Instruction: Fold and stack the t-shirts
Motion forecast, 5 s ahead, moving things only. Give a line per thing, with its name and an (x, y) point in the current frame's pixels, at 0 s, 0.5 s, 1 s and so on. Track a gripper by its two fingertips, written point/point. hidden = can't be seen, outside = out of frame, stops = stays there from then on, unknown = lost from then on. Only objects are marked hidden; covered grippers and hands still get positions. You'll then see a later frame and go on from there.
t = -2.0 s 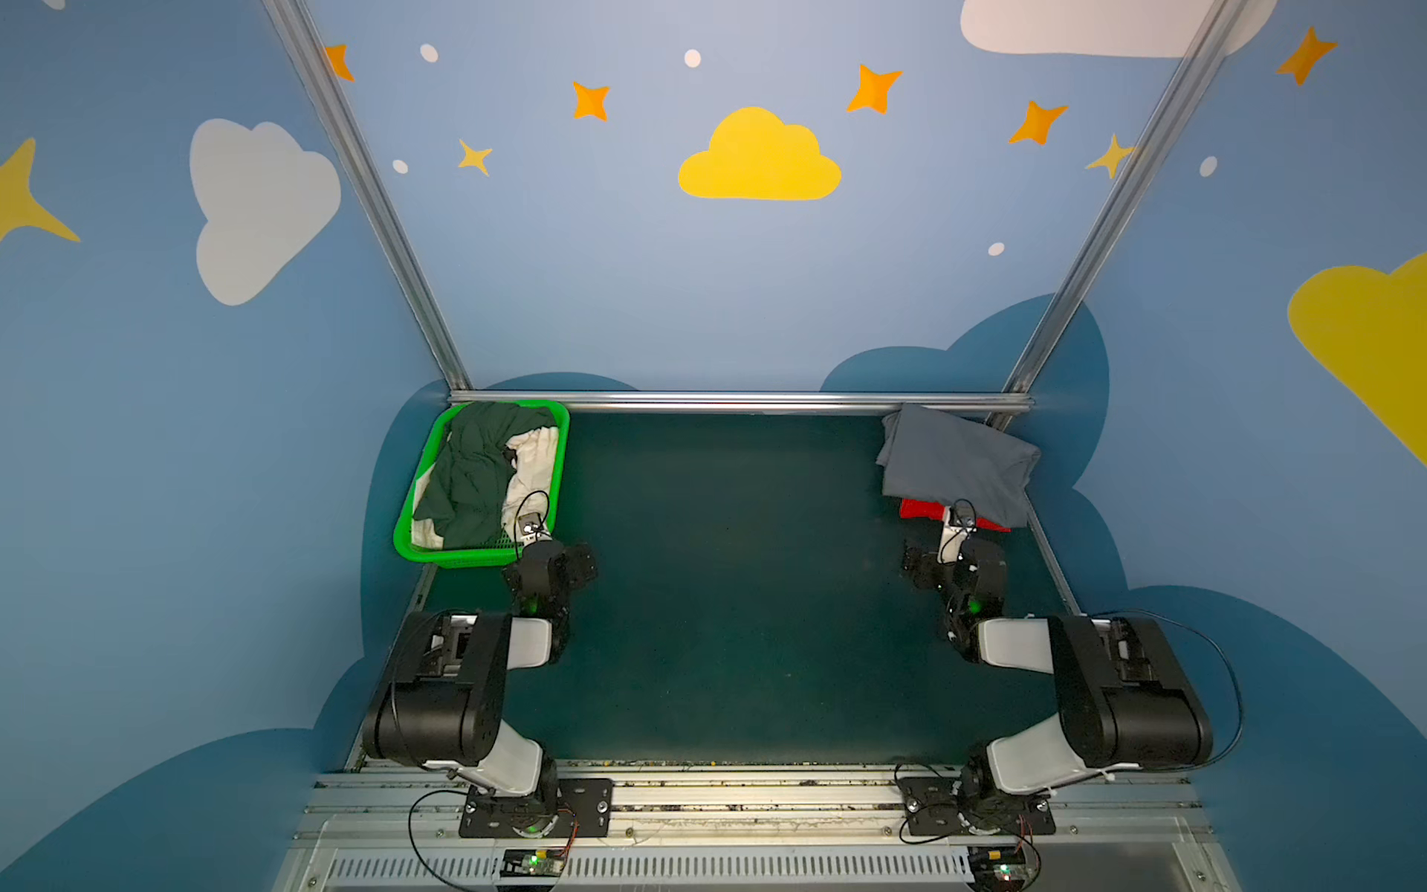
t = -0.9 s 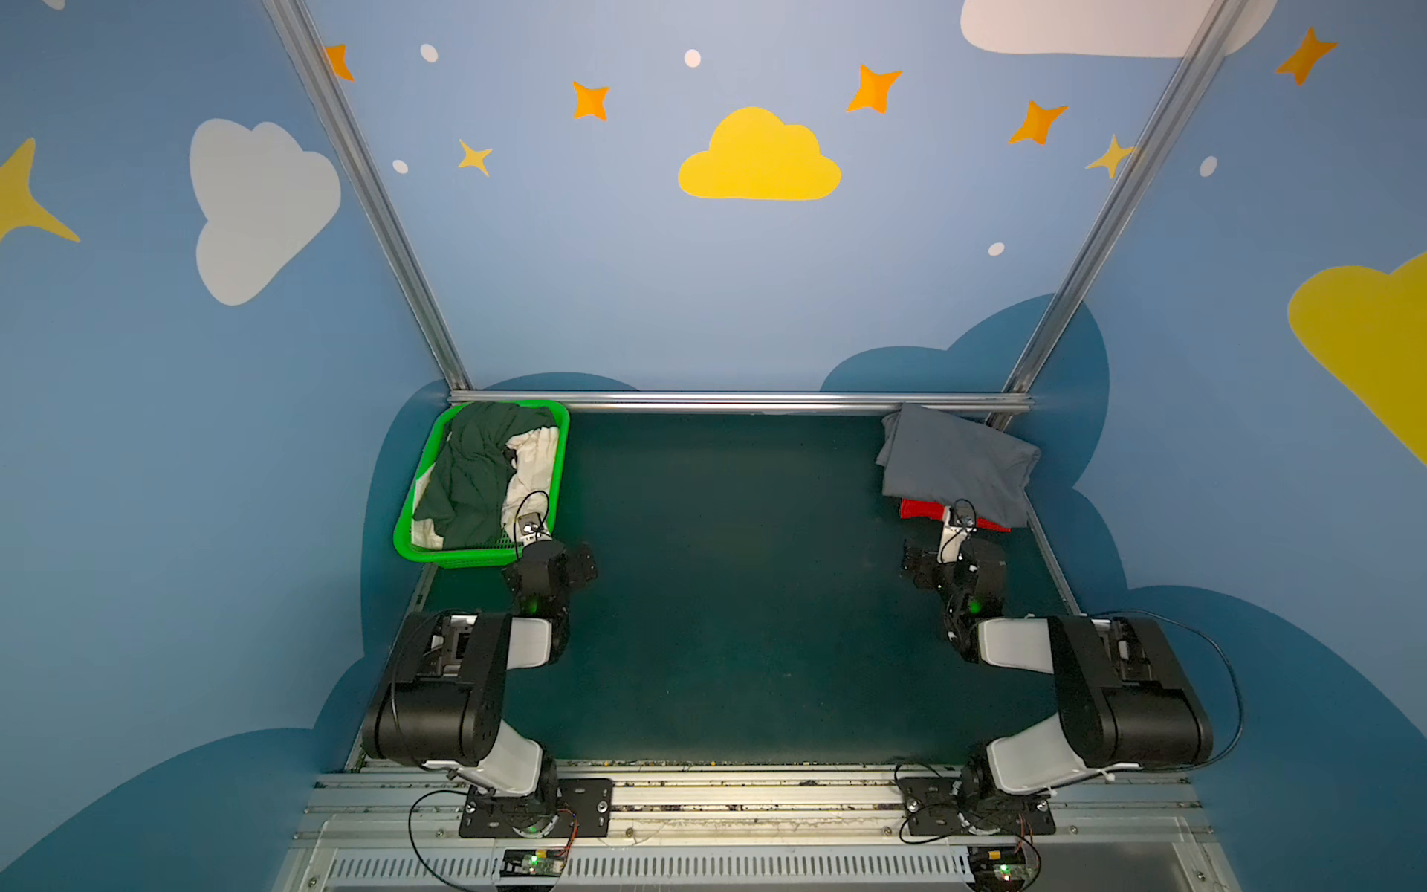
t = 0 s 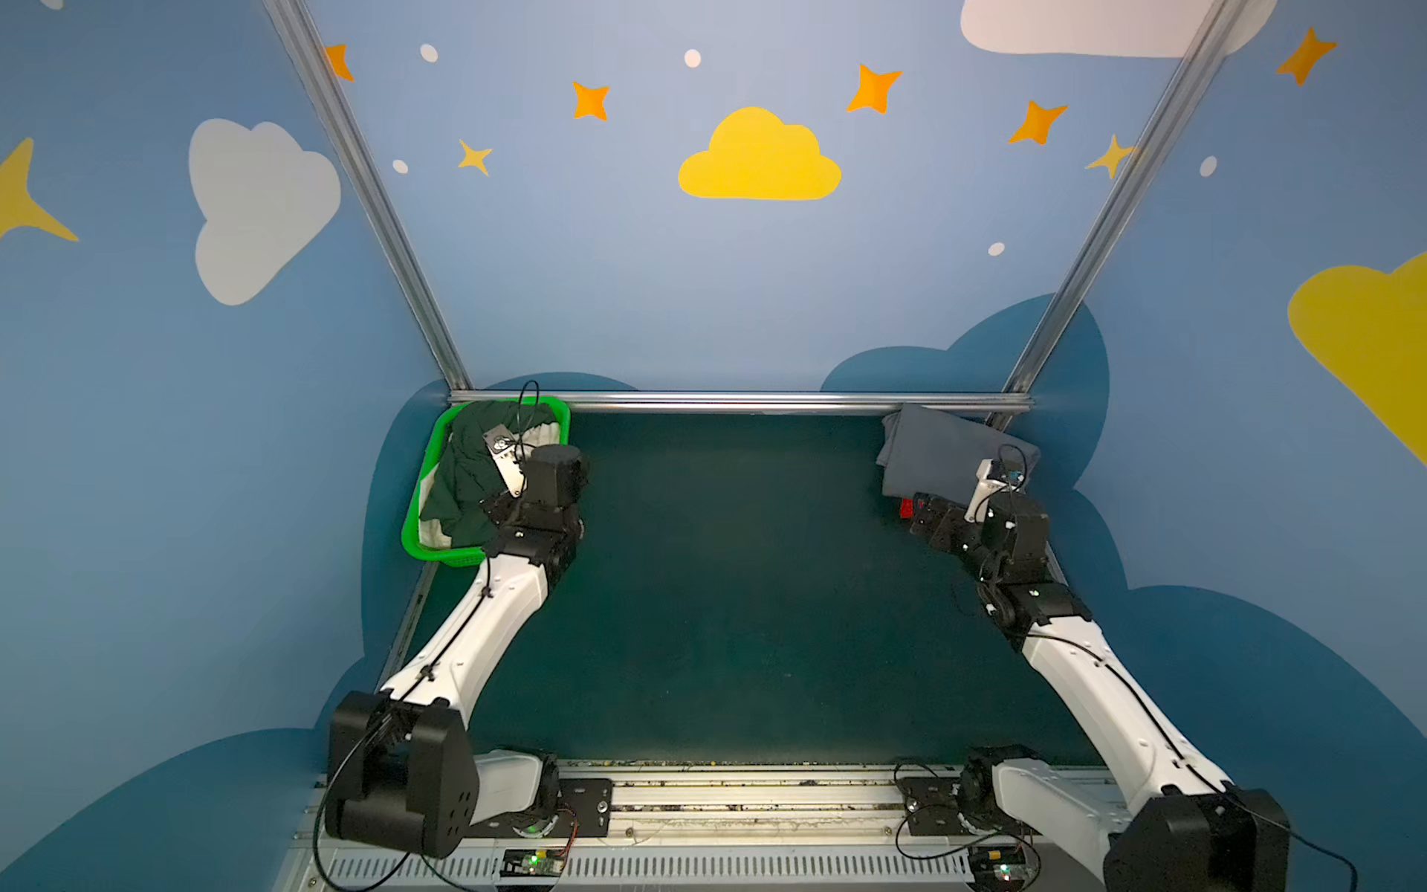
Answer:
dark green t-shirt: (477, 468) (477, 468) (477, 468) (477, 468) (477, 468) (477, 468) (479, 464) (489, 451) (491, 442) (522, 437) (546, 424)
white t-shirt: (502, 484) (502, 484) (502, 484) (502, 484) (502, 484) (502, 484) (502, 484) (501, 488) (517, 484) (573, 473) (560, 491)
left gripper: (566, 471)/(584, 482) (488, 455)/(517, 462) (486, 439)/(515, 444) (515, 435)/(526, 439) (573, 397)/(582, 401) (549, 453)/(573, 464) (511, 442)/(540, 448) (530, 433)/(536, 438) (546, 392)/(553, 397) (571, 368)/(578, 372) (553, 346)/(560, 350)
right gripper: (919, 495)/(910, 529) (912, 513)/(899, 546) (901, 513)/(890, 546) (901, 506)/(887, 540) (899, 506)/(885, 540) (899, 506)/(885, 540) (899, 506)/(885, 540) (899, 506)/(886, 540) (901, 506)/(887, 540) (903, 511)/(890, 544) (896, 517)/(883, 549)

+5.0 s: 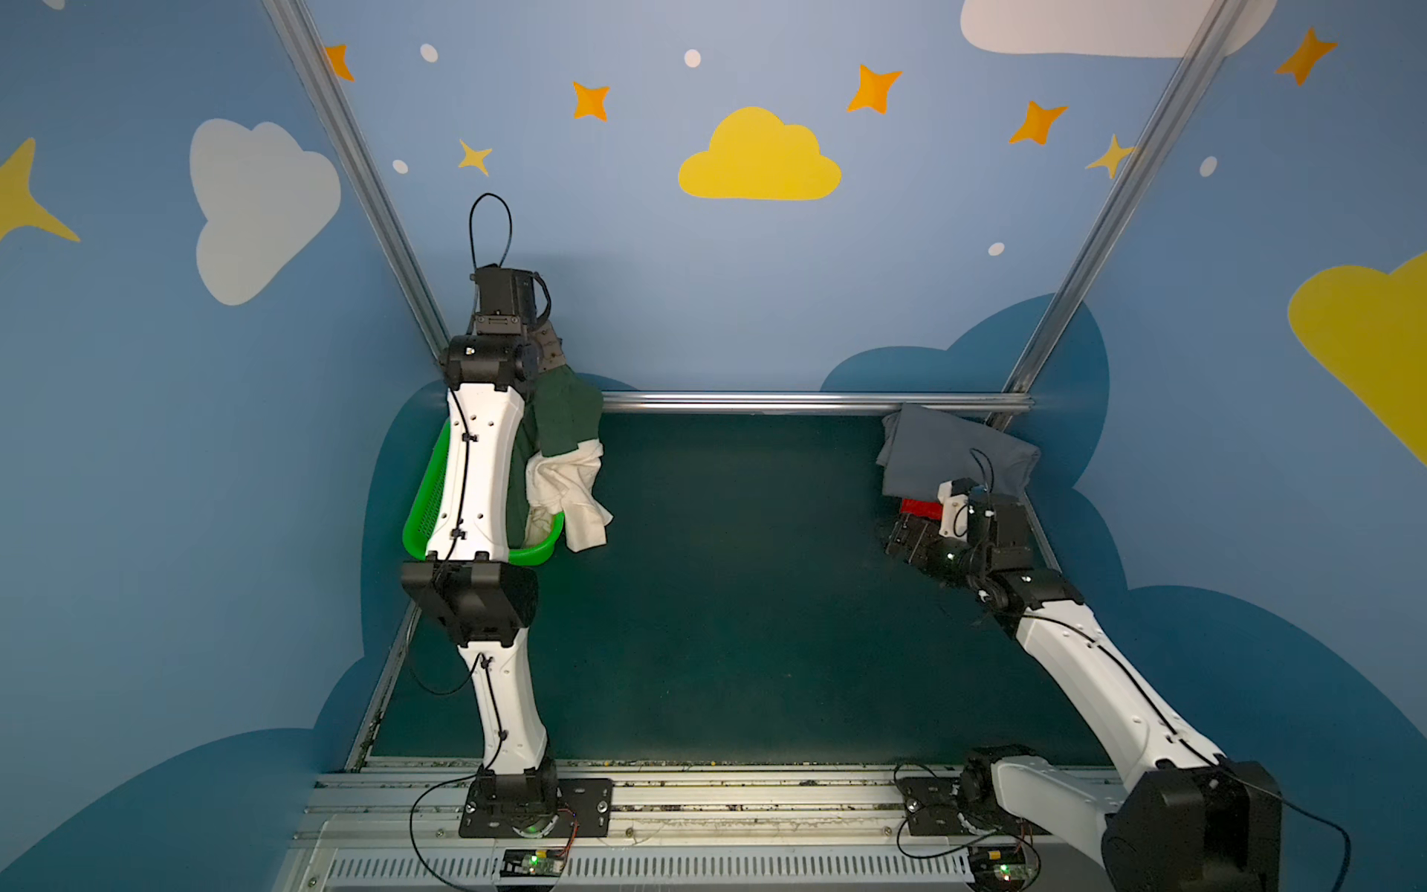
dark green t-shirt: (546, 424) (631, 415) (711, 463) (725, 504) (729, 508) (772, 523) (818, 529) (840, 542) (830, 539) (814, 532) (815, 521)
white t-shirt: (560, 491) (580, 511) (592, 524) (583, 506) (581, 500) (580, 494) (580, 488) (554, 445) (499, 455) (509, 479) (514, 482)
left gripper: (553, 346)/(560, 350) (668, 346)/(671, 355) (762, 404)/(760, 418) (740, 488)/(737, 511) (667, 537)/(664, 561) (675, 531)/(671, 553) (653, 517)/(656, 525) (555, 405)/(559, 412) (529, 389)/(534, 401) (613, 426)/(621, 448) (715, 502)/(714, 534)
right gripper: (896, 517)/(883, 549) (890, 518)/(877, 546) (878, 521)/(867, 550) (835, 515)/(830, 544) (796, 500)/(796, 521) (877, 509)/(876, 516) (931, 501)/(929, 510) (918, 521)/(916, 530) (880, 509)/(879, 518) (851, 477)/(851, 486) (878, 455)/(876, 464)

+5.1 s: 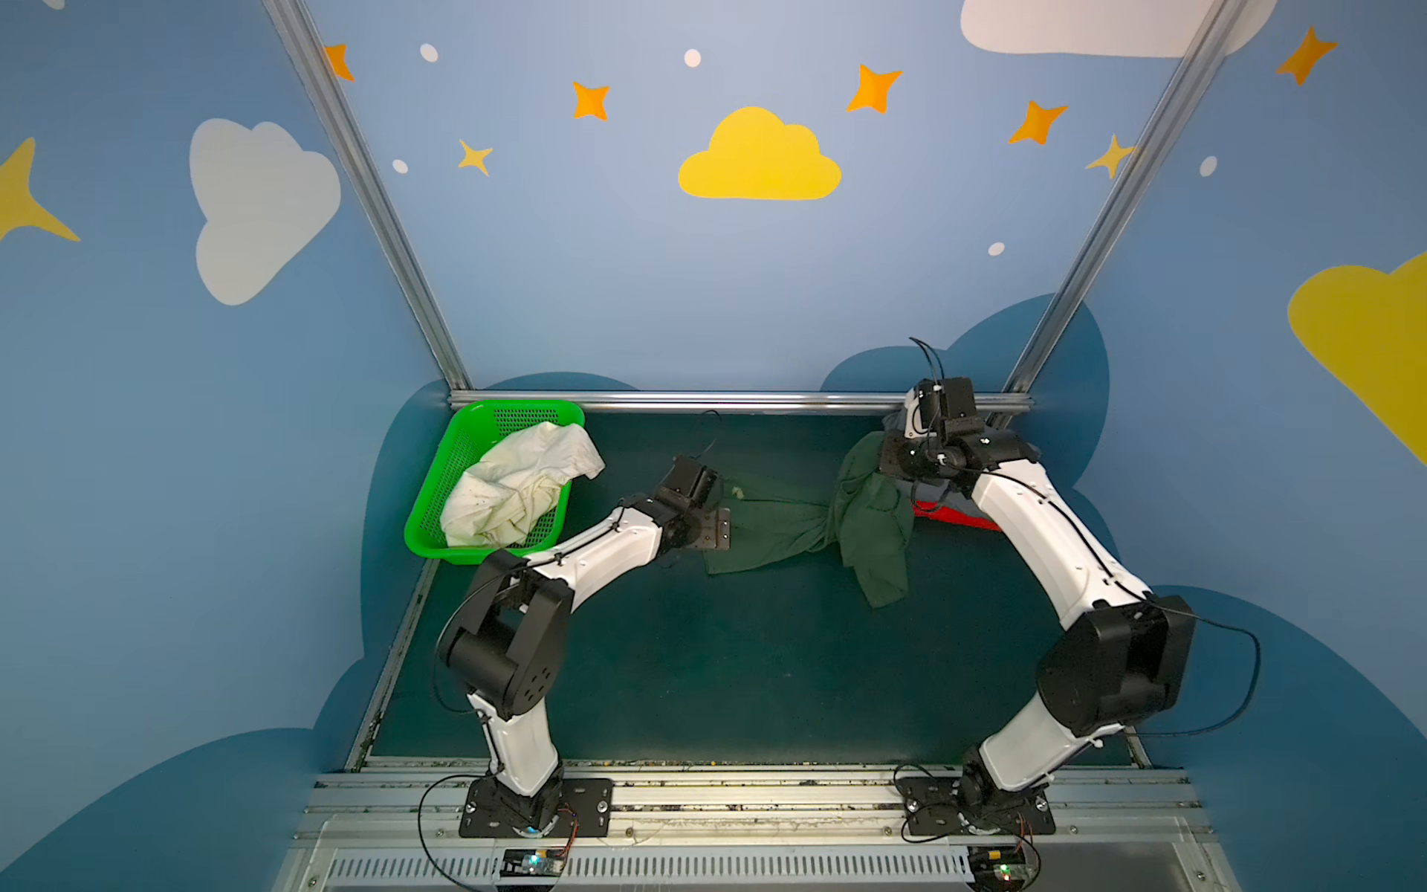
dark green t-shirt: (816, 520) (816, 526) (810, 533) (798, 536) (786, 539) (768, 514) (751, 487) (738, 453) (753, 474) (752, 539) (748, 562)
left gripper: (729, 513)/(727, 546) (756, 542)/(749, 569) (723, 549)/(721, 556) (699, 533)/(698, 541) (675, 516)/(675, 525) (655, 467)/(656, 476) (635, 415)/(636, 424) (615, 374)/(618, 383) (555, 384)/(560, 393) (579, 407)/(583, 416) (630, 458)/(633, 470)
right gripper: (883, 453)/(881, 462) (883, 479)/(881, 488) (880, 497)/(879, 506) (863, 512)/(862, 521) (846, 527)/(846, 536) (853, 479)/(853, 488) (862, 427)/(862, 436) (875, 382)/(875, 391) (939, 405)/(938, 415) (919, 448)/(918, 458) (881, 495)/(879, 508)

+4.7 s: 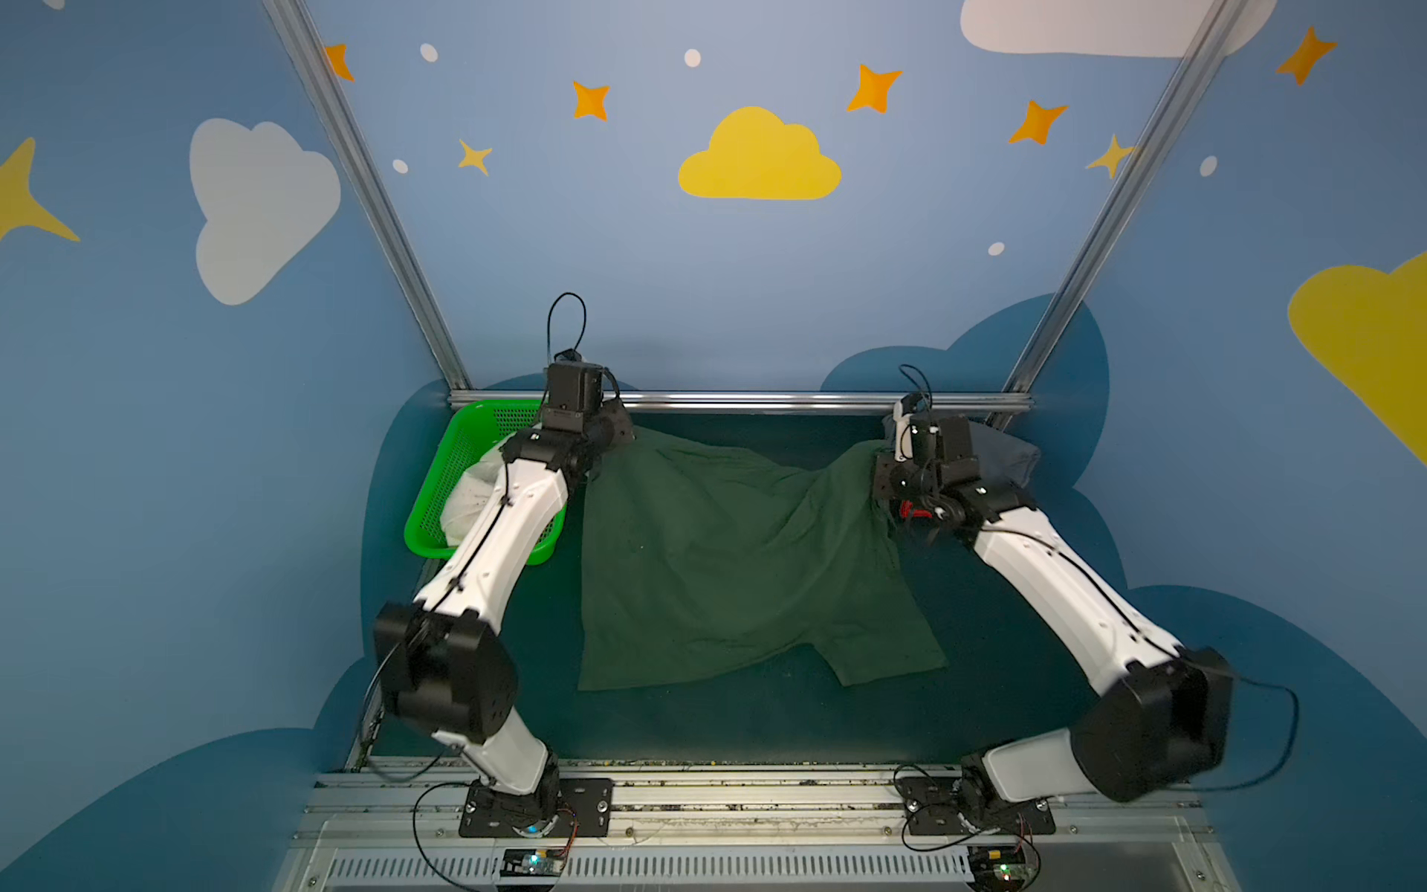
dark green t-shirt: (747, 562) (749, 561) (752, 560) (754, 560) (754, 562) (760, 570) (769, 586) (769, 601) stops
left gripper: (624, 426)/(627, 435) (635, 486)/(639, 501) (645, 547)/(652, 567) (650, 598)/(658, 619) (638, 608)/(643, 615) (635, 614)/(640, 621) (621, 622)/(626, 630) (622, 569)/(630, 587) (624, 502)/(635, 527) (624, 459)/(633, 483) (621, 455)/(627, 478)
right gripper: (878, 473)/(878, 482) (883, 515)/(880, 530) (888, 557)/(882, 579) (893, 594)/(885, 617) (897, 607)/(895, 614) (909, 615)/(907, 624) (924, 661)/(920, 671) (888, 589)/(883, 615) (841, 486)/(836, 518) (814, 424)/(812, 453) (816, 420)/(814, 446)

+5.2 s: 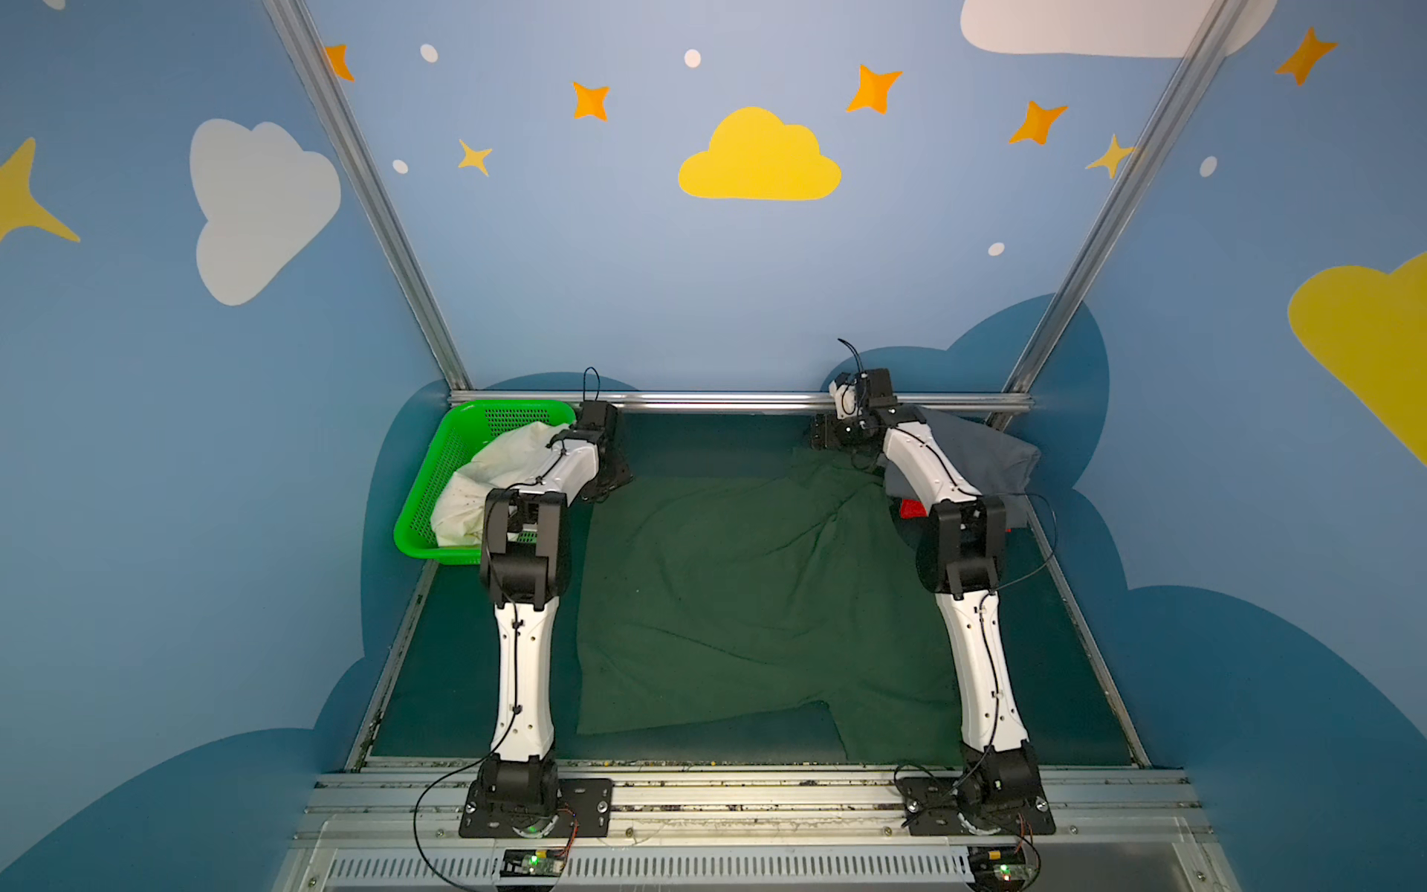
right gripper: (812, 421)/(809, 446) (820, 441)/(817, 460) (834, 455)/(833, 466) (840, 460)/(840, 467) (838, 456)/(838, 463) (837, 432)/(837, 439) (840, 431)/(840, 438) (838, 433)/(838, 440) (836, 435)/(836, 442) (835, 443)/(835, 450) (839, 475)/(839, 483)

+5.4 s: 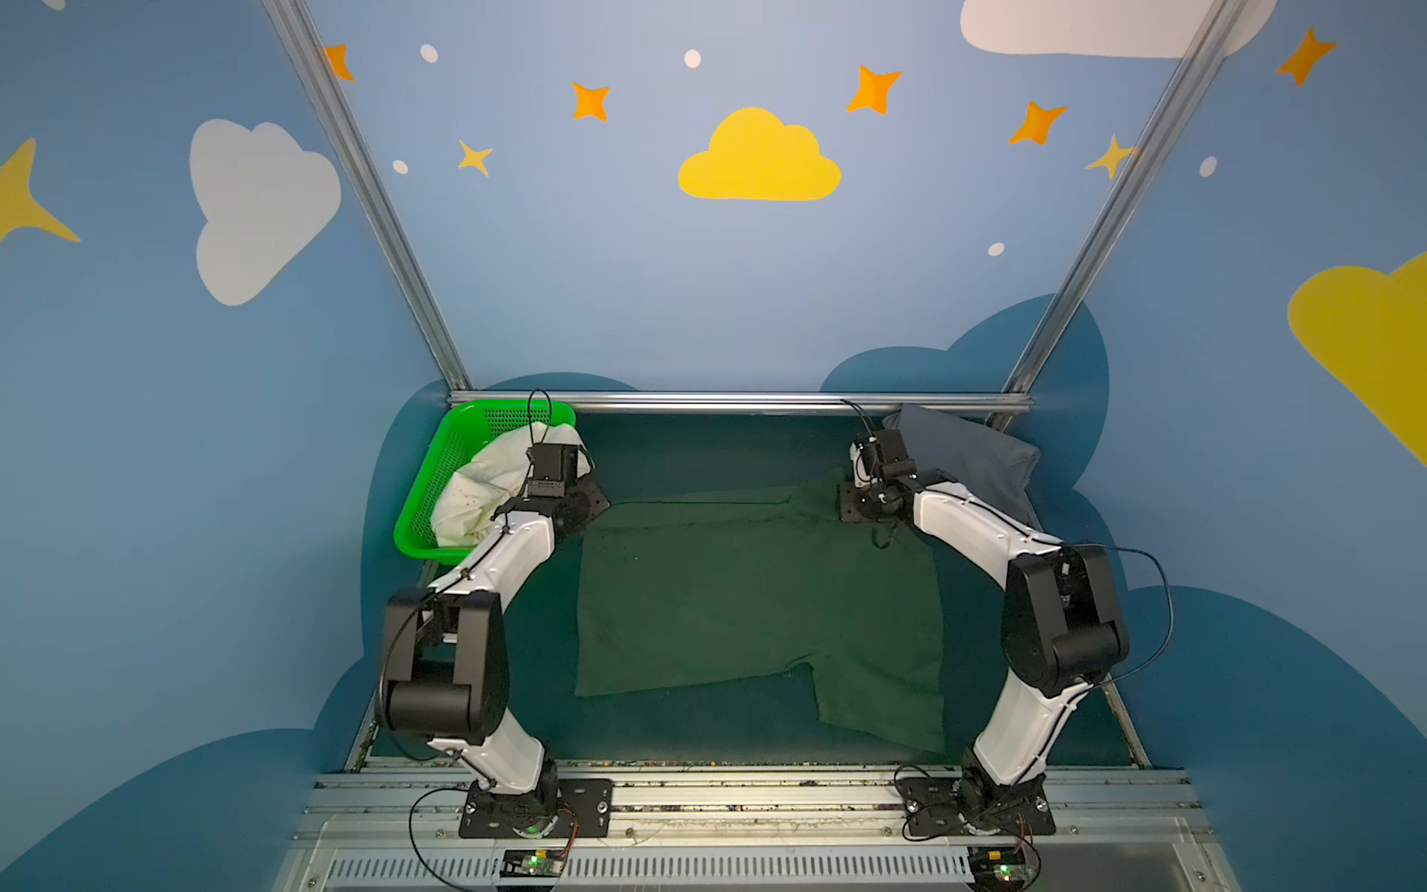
left gripper: (602, 500)/(606, 506) (623, 504)/(635, 526) (627, 507)/(636, 533) (627, 508)/(635, 535) (627, 512)/(637, 537) (623, 518)/(636, 543) stops
right gripper: (843, 500)/(843, 508) (812, 458)/(813, 484) (804, 461)/(805, 484) (810, 473)/(810, 483) (821, 470)/(821, 478) (833, 515)/(833, 524) (837, 493)/(838, 519) (830, 462)/(828, 486) (826, 485)/(826, 504) (843, 501)/(843, 515) (861, 517)/(861, 526)

